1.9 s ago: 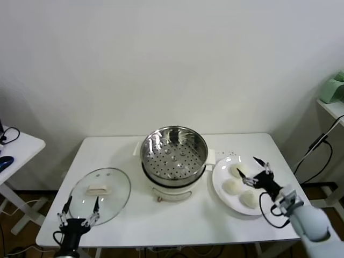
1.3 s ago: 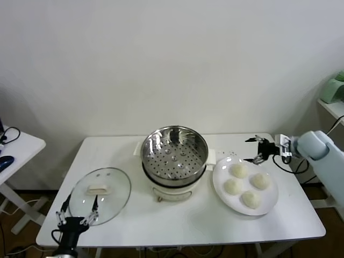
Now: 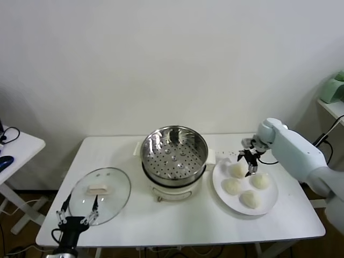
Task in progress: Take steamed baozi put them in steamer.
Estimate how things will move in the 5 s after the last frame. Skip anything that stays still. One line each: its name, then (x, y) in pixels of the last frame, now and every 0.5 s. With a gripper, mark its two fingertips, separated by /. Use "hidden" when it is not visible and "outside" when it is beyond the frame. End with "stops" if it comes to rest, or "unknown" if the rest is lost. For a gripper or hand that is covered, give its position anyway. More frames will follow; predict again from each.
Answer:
white steamed baozi: (239, 170) (239, 170) (238, 170) (237, 166) (233, 136) (207, 123) (182, 135) (178, 142) (176, 144) stops
robot's left gripper: (69, 197)/(95, 197) (71, 197)/(96, 197) (71, 198)/(97, 198) (70, 199)/(95, 198) (71, 199)/(97, 198) (70, 198)/(96, 198) (65, 200)/(91, 199) (62, 198)/(88, 196) (61, 196)/(87, 195) (60, 196)/(87, 193) (64, 191)/(90, 189)
robot's right gripper: (237, 163)/(244, 179) (235, 164)/(242, 179) (235, 165)/(241, 178) (234, 157)/(241, 170) (222, 126)/(233, 140) (194, 123)/(210, 131) (171, 136)/(188, 140) (169, 144)/(185, 146) (168, 145)/(184, 146) (166, 144)/(184, 145) (185, 132)/(204, 138)

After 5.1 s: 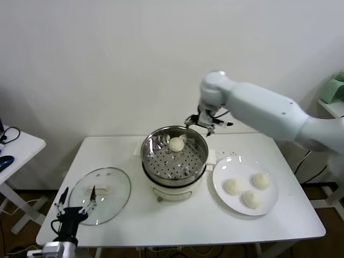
white steamed baozi: (233, 187) (233, 187) (233, 187) (233, 187) (232, 187) (232, 187) (232, 181) (234, 166) (219, 127) (183, 135) (164, 149)
robot's left gripper: (66, 190)/(92, 188) (69, 189)/(94, 187) (62, 193)/(89, 189) (56, 199)/(83, 194) (56, 199)/(83, 194) (55, 199)/(81, 194) (55, 200)/(81, 194) (56, 198)/(82, 193) (61, 197)/(86, 191) (58, 198)/(85, 192) (57, 202)/(84, 196)
robot's right gripper: (194, 132)/(212, 142) (231, 148)/(242, 166) (234, 170)/(242, 188) (230, 176)/(238, 194) (228, 179)/(236, 196) (229, 179)/(236, 195) (229, 179)/(235, 193) (231, 156)/(235, 171) (215, 120)/(217, 135) (176, 129)/(179, 144) (160, 146)/(164, 160)

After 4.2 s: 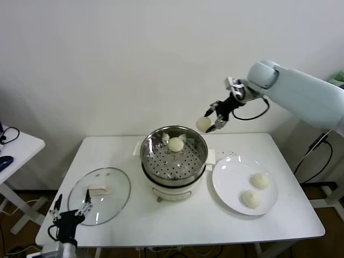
white steamed baozi: (204, 124) (170, 142) (161, 154) (157, 156) (160, 156) stops
robot's left gripper: (60, 197)/(86, 191) (57, 199)/(84, 193) (57, 204)/(83, 197) (56, 205)/(82, 199) (56, 206)/(82, 199) (56, 206)/(82, 199) (56, 206)/(82, 199) (59, 206)/(85, 200) (62, 204)/(88, 198) (60, 209)/(86, 203) (59, 210)/(85, 204)
robot's right gripper: (199, 119)/(202, 134) (166, 139)/(169, 153) (158, 148)/(162, 162) (155, 151)/(160, 164) (158, 151)/(162, 165) (158, 153)/(163, 168) (160, 146)/(165, 162) (189, 135)/(197, 153) (235, 160)/(246, 179) (248, 184)/(260, 204) (248, 190)/(259, 209)

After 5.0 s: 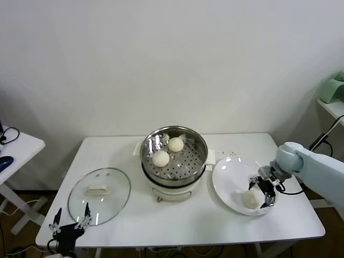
white steamed baozi: (250, 199) (250, 199) (249, 198) (246, 183) (226, 163) (202, 142) (183, 151) (176, 165) (176, 170) stops
robot's left gripper: (59, 210)/(85, 204) (60, 211)/(86, 205) (60, 211)/(86, 204) (61, 210)/(87, 204) (64, 208)/(89, 203) (63, 208)/(88, 202) (69, 205)/(94, 201) (77, 205)/(102, 202) (83, 206)/(107, 203) stops
robot's right gripper: (248, 190)/(259, 209) (243, 191)/(254, 210) (243, 192)/(252, 208) (240, 181)/(250, 197) (223, 146)/(239, 157) (192, 137)/(211, 140) (172, 155)/(190, 154) (166, 169)/(184, 167) (167, 175)/(184, 173) (168, 178)/(186, 176) (166, 177)/(187, 176)

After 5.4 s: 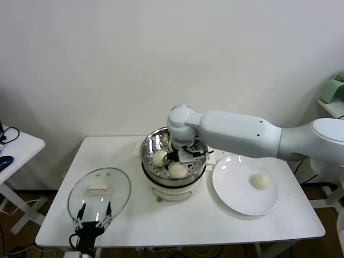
white steamed baozi: (260, 181) (260, 181) (260, 181) (260, 181) (260, 181) (259, 181) (259, 181) (260, 179) (252, 165) (230, 135) (202, 131)
robot's left gripper: (84, 206)/(108, 203) (82, 199)/(106, 197) (81, 193)/(105, 190) (83, 193)/(107, 192) (82, 197)/(107, 195) (79, 199)/(104, 197) (78, 200)/(103, 197) (78, 200)/(103, 197) (80, 199)/(104, 196) (86, 195)/(110, 194) (90, 192)/(114, 191)
robot's right gripper: (167, 172)/(188, 170) (179, 150)/(200, 154) (227, 137)/(241, 154) (262, 157)/(273, 174) (263, 168)/(271, 186) (255, 171)/(263, 188) (254, 174)/(262, 191) (255, 175)/(262, 190) (250, 165)/(255, 179) (228, 132)/(231, 146) (200, 124)/(202, 138)

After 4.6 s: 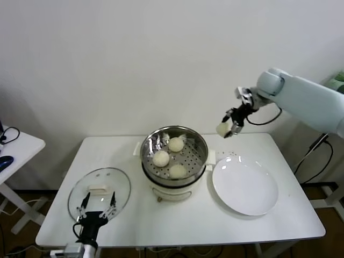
white steamed baozi: (224, 129) (196, 132) (187, 150) (191, 155) stops
robot's left gripper: (87, 195)/(111, 194) (90, 191)/(114, 190) (87, 191)/(111, 190) (86, 191)/(110, 189) (88, 190)/(112, 188) (88, 189)/(112, 188) (88, 187)/(112, 185) (83, 181)/(107, 179) (84, 174)/(109, 175) (81, 174)/(106, 175) (76, 173)/(101, 174)
robot's right gripper: (223, 127)/(225, 141) (195, 127)/(198, 141) (184, 146)/(187, 159) (189, 151)/(192, 165) (189, 152)/(192, 166) (186, 147)/(189, 163) (185, 141)/(188, 158) (193, 125)/(192, 143) (215, 117)/(207, 135) (230, 114)/(215, 128) (247, 140)/(228, 147)

